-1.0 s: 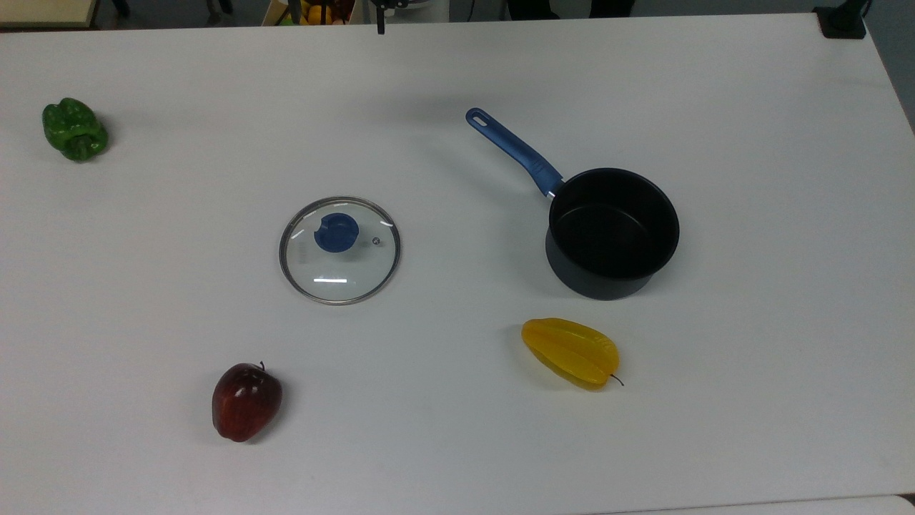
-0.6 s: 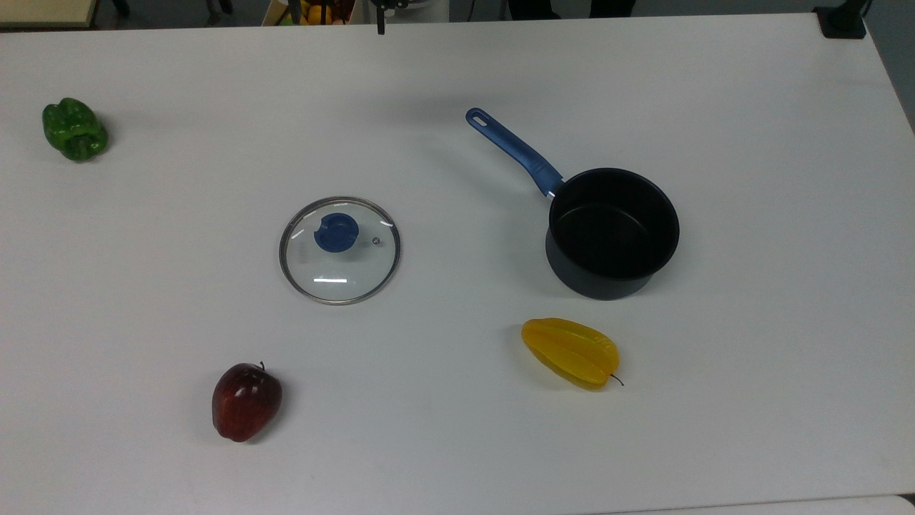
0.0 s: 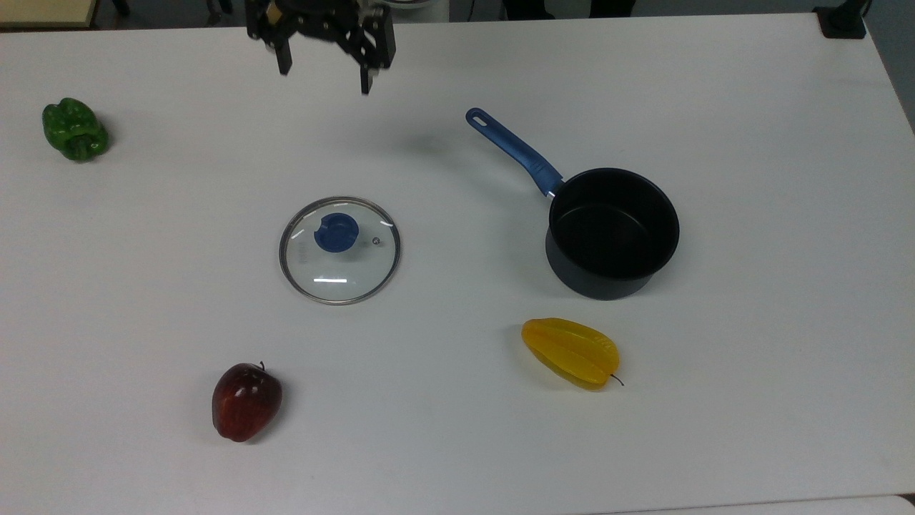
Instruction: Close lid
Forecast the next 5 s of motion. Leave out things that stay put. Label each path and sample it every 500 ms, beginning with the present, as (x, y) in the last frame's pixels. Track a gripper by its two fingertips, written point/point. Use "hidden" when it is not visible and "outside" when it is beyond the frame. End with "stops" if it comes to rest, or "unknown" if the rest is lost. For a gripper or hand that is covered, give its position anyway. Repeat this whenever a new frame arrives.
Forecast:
glass lid with blue knob: (340, 250) (340, 250) (340, 250) (339, 250) (339, 250) (339, 250) (337, 250) (335, 246) (382, 223) (505, 203) (588, 197)
gripper: (290, 74)/(363, 92) (293, 164)/(352, 189) (299, 211)/(353, 237) (305, 225)/(353, 249) (307, 226)/(356, 249) (310, 223)/(357, 245) (318, 228)/(354, 245) (315, 223)/(351, 239) (351, 195)/(391, 211) (496, 177)/(542, 185) (580, 178)/(625, 179)

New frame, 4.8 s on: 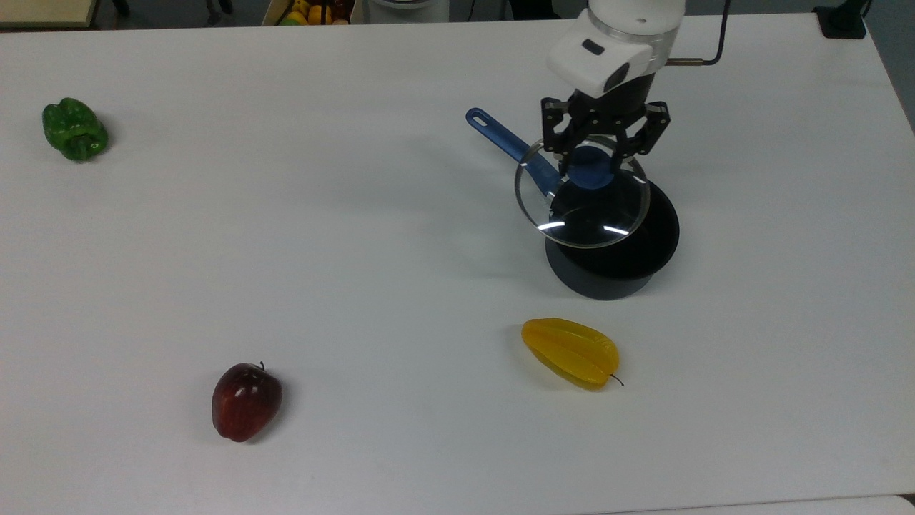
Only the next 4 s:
glass lid with blue knob: (582, 192) (602, 208) (617, 220) stops
gripper: (565, 171)/(610, 173) (588, 202)/(633, 201) (604, 201)/(648, 199) (604, 204)/(647, 202) (603, 204)/(646, 203) (599, 204)/(649, 203) (559, 191)/(633, 193) (334, 118)/(410, 126) (259, 29)/(337, 42)

